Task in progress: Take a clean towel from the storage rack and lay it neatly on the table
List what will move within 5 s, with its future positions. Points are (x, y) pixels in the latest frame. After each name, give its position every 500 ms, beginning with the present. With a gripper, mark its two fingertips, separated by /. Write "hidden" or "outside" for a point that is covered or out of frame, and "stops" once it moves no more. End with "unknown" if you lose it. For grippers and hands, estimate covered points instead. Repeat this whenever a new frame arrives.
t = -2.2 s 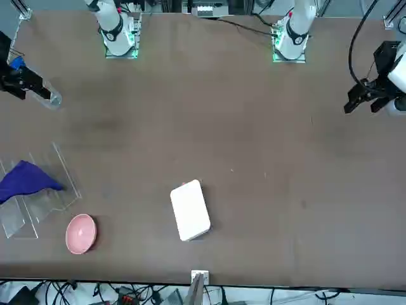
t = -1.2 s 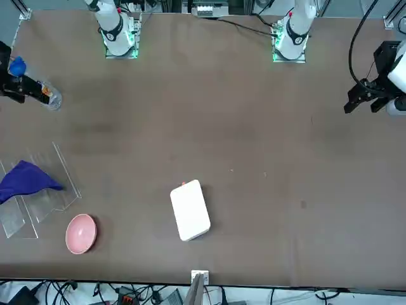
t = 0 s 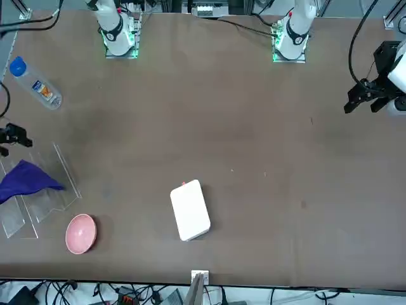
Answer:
purple towel: (26, 180) (26, 180) (26, 180) (26, 180) (26, 180) (26, 181) (25, 182) (24, 181) (18, 181) (29, 156) (51, 125)
left gripper: (32, 144)/(8, 154) (18, 163)/(1, 173) (10, 174)/(0, 180) (6, 189)/(1, 179) (6, 194)/(1, 181) (5, 197)/(1, 189) (5, 199)/(1, 195) (5, 198)/(2, 195) outside outside (30, 123)/(29, 119)

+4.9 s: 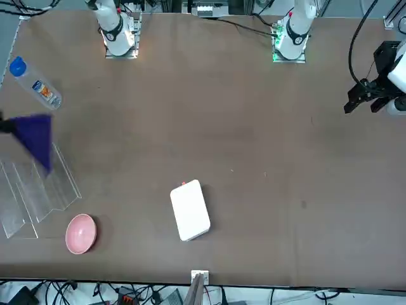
purple towel: (36, 137) (82, 123) (115, 122) (123, 127) (130, 131) (133, 136) (127, 139) (126, 139) stops
left gripper: (15, 128)/(15, 124) (68, 117)/(67, 114) (107, 112)/(106, 109) (112, 117)/(111, 114) (117, 122)/(116, 119) (119, 129)/(118, 125) (113, 141)/(112, 138) (112, 147)/(111, 144) (108, 151)/(107, 147) (101, 154)/(98, 148) (94, 157)/(89, 149)

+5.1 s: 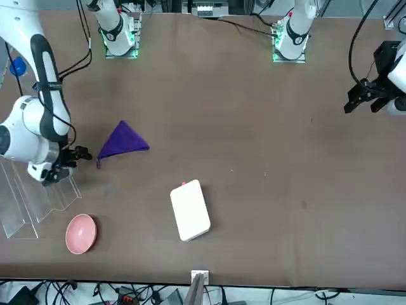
left gripper: (92, 158)/(87, 149) (91, 156)/(89, 151) (98, 157)/(96, 153) (106, 158)/(103, 155) (107, 159)/(103, 156) (107, 159)/(105, 156) (106, 158)/(104, 156) (105, 155)/(104, 153) (108, 146)/(108, 143) (119, 131)/(119, 128) (131, 118)/(131, 114)

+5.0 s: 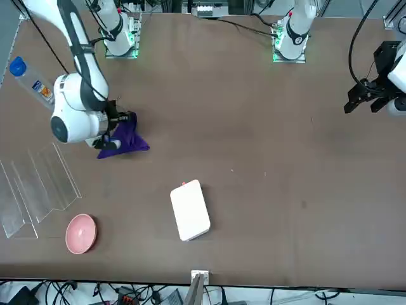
purple towel: (125, 138) (129, 134) (131, 133) (133, 131) stops
left gripper: (131, 118)/(131, 114) (141, 107)/(141, 104) (147, 103)/(146, 99) (150, 100)/(149, 96) (146, 108)/(144, 103) (129, 122)/(127, 118) (112, 125)/(110, 119) (96, 127)/(93, 120) (124, 134)/(119, 128) (151, 141)/(144, 137) (159, 144)/(151, 141)

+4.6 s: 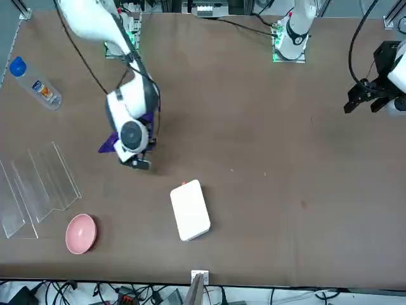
left gripper: (156, 143)/(149, 139) (160, 144)/(152, 142) (160, 145)/(152, 142) (159, 145)/(152, 142) (158, 145)/(153, 142) (158, 145)/(153, 142) (157, 144)/(154, 142) (154, 141)/(151, 140) (148, 136)/(145, 134) (140, 128)/(137, 126) (129, 117)/(126, 114)

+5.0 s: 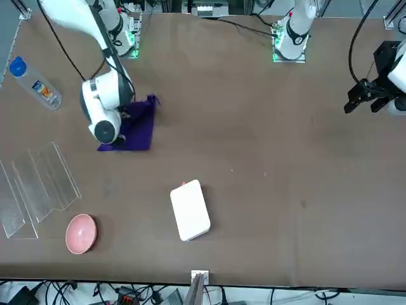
purple towel: (131, 125) (128, 123) (126, 120) stops
left gripper: (129, 117)/(126, 114) (122, 113)/(120, 110) (116, 110)/(114, 106) (110, 111)/(108, 106) (104, 117)/(102, 112) (100, 122)/(98, 117) (102, 120)/(100, 115) (109, 107)/(107, 102) (118, 93)/(113, 90) (121, 92)/(116, 90) (125, 91)/(118, 89)

